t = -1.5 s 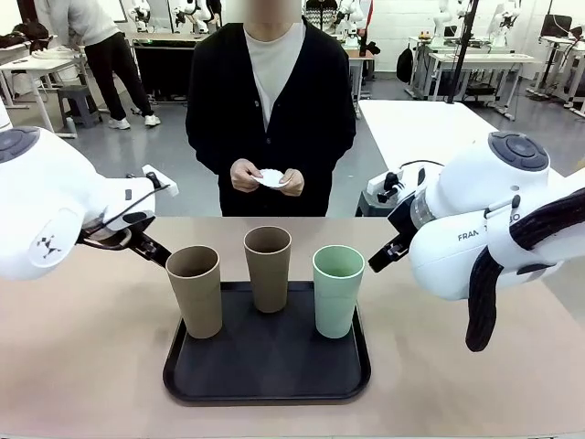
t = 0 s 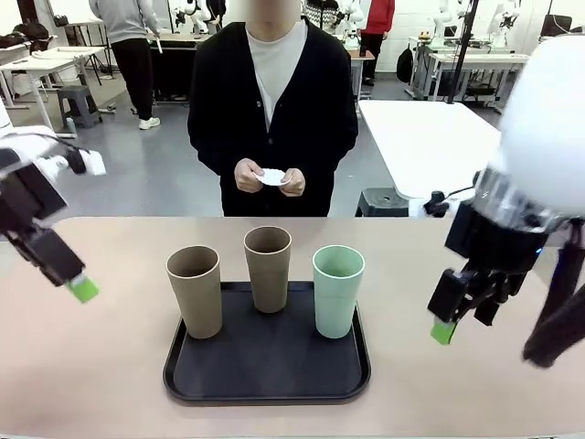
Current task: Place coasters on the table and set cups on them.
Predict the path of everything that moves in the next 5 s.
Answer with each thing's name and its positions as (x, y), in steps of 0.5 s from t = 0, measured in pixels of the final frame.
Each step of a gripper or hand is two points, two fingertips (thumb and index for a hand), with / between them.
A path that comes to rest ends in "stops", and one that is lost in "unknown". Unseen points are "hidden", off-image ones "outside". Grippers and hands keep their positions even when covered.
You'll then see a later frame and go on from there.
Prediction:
white scalloped coaster: (271, 177) (270, 176) (273, 177) (281, 177) (282, 177) (274, 183) (227, 196) (130, 249) (108, 265) stops
stack of white coasters: (272, 178) (272, 178) (274, 179) (282, 179) (285, 180) (280, 185) (278, 189) (284, 189) (284, 187) (273, 187) (259, 187)
hand on the left: (262, 174)/(261, 183) (261, 175)/(261, 183) (262, 176)/(263, 183) (268, 174)/(271, 182) (268, 175)/(270, 184) (261, 180)/(260, 187) (214, 194)/(210, 198) (122, 241)/(113, 238) (111, 243)/(96, 239) (166, 218)/(157, 219) (233, 192)/(233, 197)
hand on the right: (282, 180)/(280, 187) (280, 178)/(279, 185) (280, 177)/(282, 185) (289, 179)/(290, 186) (294, 180)/(291, 188) (289, 183)/(288, 192) (287, 187)/(286, 194) (292, 186)/(292, 194) (293, 184)/(293, 192) (279, 185)/(281, 192) (262, 186)/(266, 193)
robot's left gripper: (89, 290)/(68, 278) (11, 164)/(30, 206) outside outside outside stops
robot's right gripper: (481, 319)/(440, 333) (583, 296)/outside outside outside outside stops

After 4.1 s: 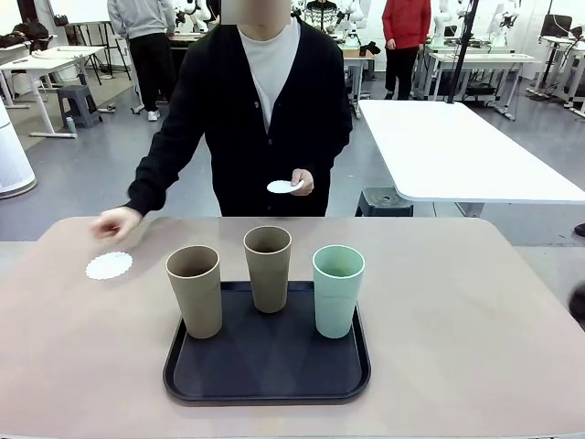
stack of white coasters: (284, 187) (270, 187) (256, 187) (262, 187) (267, 186) (272, 185) (274, 183) (277, 181) stops
hand on the left: (113, 240)/(97, 236) (180, 213)/(172, 214) (246, 187)/(248, 193) (252, 186)/(253, 192) (258, 184)/(259, 192) (263, 183)/(263, 190) (265, 181)/(266, 189) (268, 179)/(268, 187) (269, 176)/(269, 184) (269, 175)/(269, 185) (264, 174)/(268, 185)
hand on the right: (292, 184)/(292, 192) (276, 185)/(278, 193) (259, 187)/(263, 193) (266, 186)/(270, 192) (273, 184)/(277, 191) (279, 183)/(281, 190) (283, 182)/(284, 189) stops
robot's left gripper: outside outside outside outside outside outside outside (68, 207)/(46, 214) (117, 264)/(104, 243) (118, 267)/(110, 242) (118, 274)/(115, 246)

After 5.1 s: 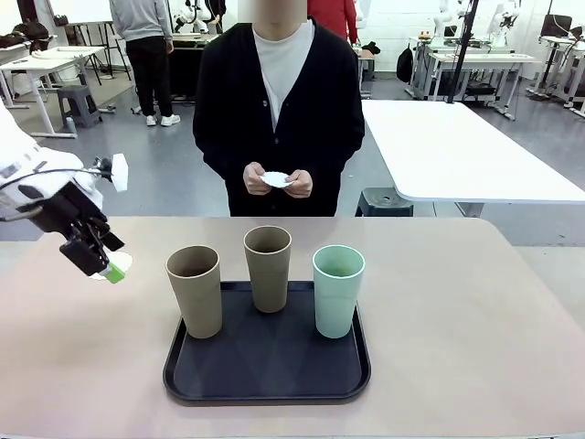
robot's left gripper: (120, 280)/(123, 250) (147, 291)/(163, 255) (142, 294)/(162, 263) (152, 304)/(171, 267) (152, 306)/(171, 269) (142, 301)/(166, 268) (140, 307)/(166, 274) (150, 301)/(176, 269) (159, 304)/(184, 275) (166, 303)/(190, 274) (171, 305)/(196, 276)

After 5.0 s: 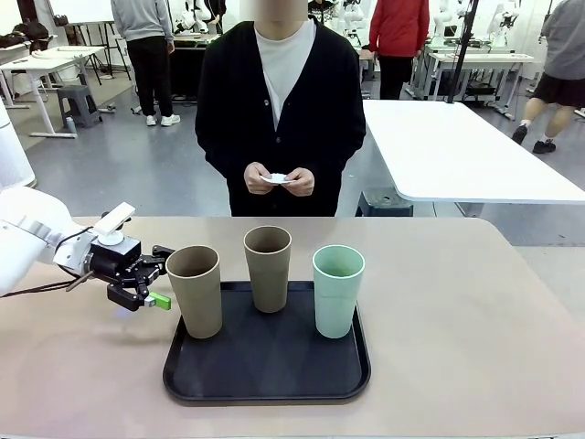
brown plastic cup: (196, 291) (196, 291) (198, 290) (204, 288) (182, 238) (149, 175) (133, 162) (83, 163) (44, 172) (65, 179) (82, 185)
robot's left gripper: (171, 305)/(196, 276) (182, 310)/(208, 280) (205, 315)/(224, 291) (214, 310)/(224, 298) (192, 276)/(216, 250) (151, 184)/(173, 160) (153, 185)/(174, 162) (92, 181)/(110, 160) (54, 188)/(67, 169) (81, 191)/(94, 172) (93, 199)/(105, 181)

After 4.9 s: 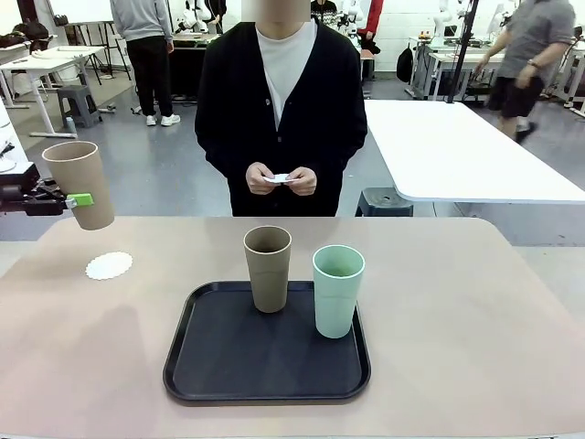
brown plastic cup: (81, 184) (83, 188) (85, 203) (87, 221) (92, 232) stops
robot's left gripper: (93, 199)/(105, 181) (93, 200)/(105, 181) (93, 215)/(107, 195) (96, 240)/(111, 218) (100, 249)/(114, 228) (100, 251)/(114, 230) (102, 250)/(116, 229) (101, 250)/(116, 229) (100, 249)/(116, 228) (99, 251)/(116, 230) (95, 257)/(114, 236)

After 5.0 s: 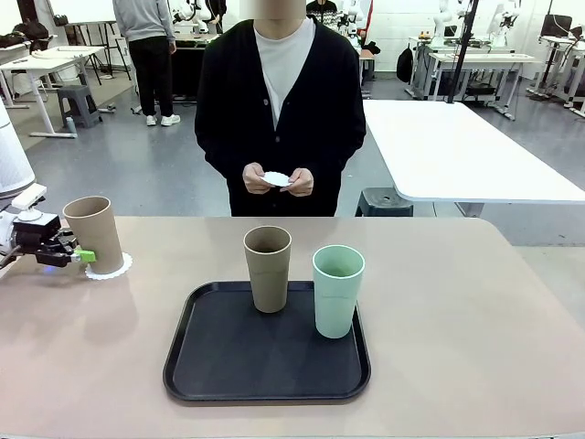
robot's left gripper: (95, 257)/(114, 236) (92, 260)/(112, 239) (91, 258)/(109, 236) (88, 258)/(106, 237) (76, 253)/(93, 232) (51, 243)/(69, 219) outside/(34, 208) outside/(33, 192) (14, 227)/(39, 194) (7, 224)/(35, 190) outside

